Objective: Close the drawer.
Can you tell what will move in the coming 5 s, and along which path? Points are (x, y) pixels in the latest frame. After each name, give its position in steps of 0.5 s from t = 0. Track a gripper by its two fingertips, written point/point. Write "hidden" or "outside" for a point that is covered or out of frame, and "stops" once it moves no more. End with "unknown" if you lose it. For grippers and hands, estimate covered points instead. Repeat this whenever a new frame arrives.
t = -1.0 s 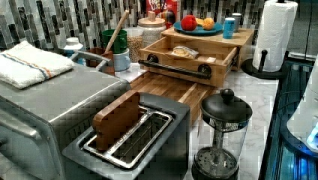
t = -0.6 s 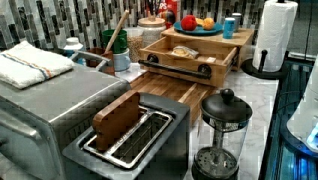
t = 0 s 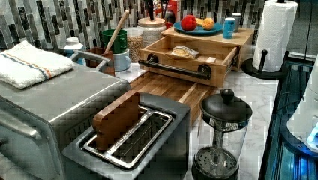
wooden drawer with black handle: (188, 61) (188, 61) (188, 61) (188, 61) (188, 61) (188, 61) (188, 61) (188, 61) (191, 59) (195, 55) (201, 51)
black robot gripper: (151, 20)/(163, 18) (145, 33)/(162, 28) (150, 56)/(155, 50) (149, 64)/(151, 62) (153, 71)/(155, 70) (163, 83)/(165, 82) (160, 84)/(162, 82) (163, 80)/(164, 79) (173, 77)/(175, 76) (179, 70)/(180, 69) (185, 64)/(186, 63)

